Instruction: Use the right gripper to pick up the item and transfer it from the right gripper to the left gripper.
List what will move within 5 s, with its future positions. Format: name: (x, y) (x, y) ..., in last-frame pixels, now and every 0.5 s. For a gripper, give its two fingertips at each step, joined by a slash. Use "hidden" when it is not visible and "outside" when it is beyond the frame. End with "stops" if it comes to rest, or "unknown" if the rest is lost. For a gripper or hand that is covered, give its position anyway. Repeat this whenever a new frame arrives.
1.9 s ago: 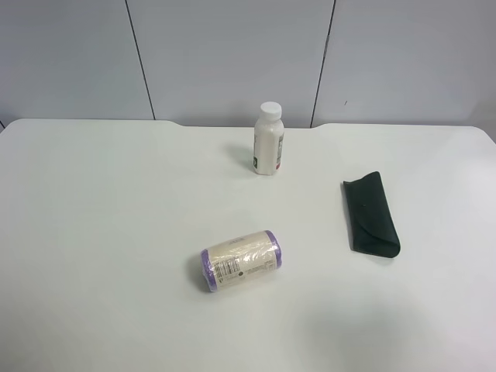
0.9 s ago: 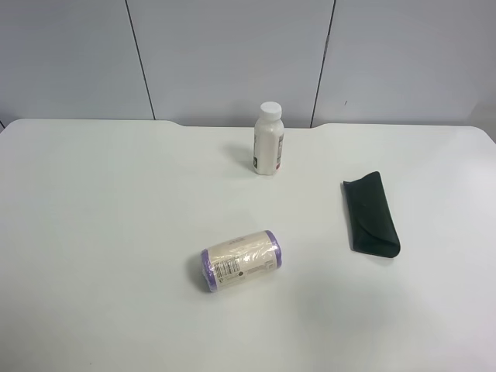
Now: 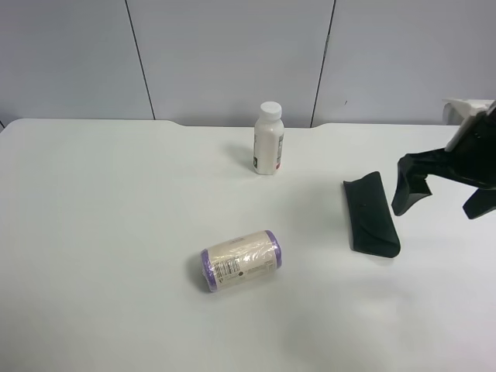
black glasses case: (371, 215) (371, 215) (371, 215) (371, 215) (373, 214) (376, 212) (386, 194) (404, 168) (358, 179) (290, 199) (236, 210)
right gripper: (396, 212)/(468, 215) (369, 222)/(431, 224) (354, 236)/(412, 238) (351, 236)/(409, 238) (356, 236)/(404, 237) (364, 235)/(402, 235) (376, 217)/(413, 216) (398, 197)/(436, 193) (364, 200)/(390, 188) (314, 234)/(332, 213) (271, 254)/(288, 228)

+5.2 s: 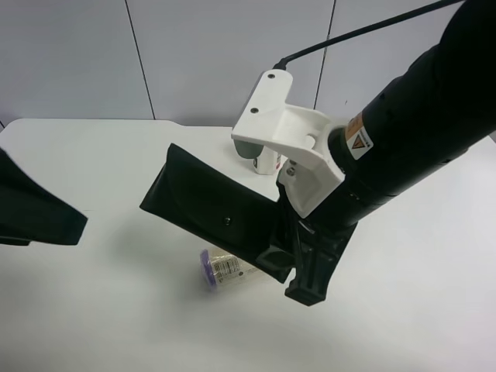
black glasses case: (221, 212) (177, 235) (152, 223) (157, 210) (159, 210) (160, 211) (160, 211) (158, 213) (158, 213) (158, 212) (160, 204)
left gripper: (82, 231)/(28, 243) (145, 187)/(94, 225) (157, 164)/(115, 221) (143, 191)/(127, 208) (143, 191)/(128, 207) (144, 193)/(129, 208) (144, 194)/(129, 208) (143, 197)/(128, 210) (143, 197)/(128, 210) (144, 195)/(129, 209) (147, 187)/(133, 202)
right gripper: (258, 258)/(275, 231) (225, 286)/(239, 250) (203, 274)/(219, 237) (196, 275)/(216, 236) (194, 305)/(217, 211) (282, 328)/(300, 203) (490, 353)/(467, 195) outside outside outside outside

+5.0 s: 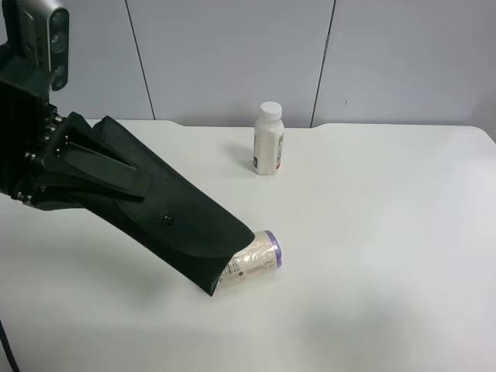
black glasses case: (160, 204) (157, 178) (135, 163) (109, 158) (106, 175) (106, 189) (121, 198) (129, 203) stops
left gripper: (147, 187)/(133, 202) (148, 167)/(135, 184) (128, 153)/(118, 168) (105, 146)/(95, 161) (110, 152)/(89, 178) (112, 156)/(81, 189) (83, 130)/(38, 154) (38, 109)/(4, 127) outside outside outside

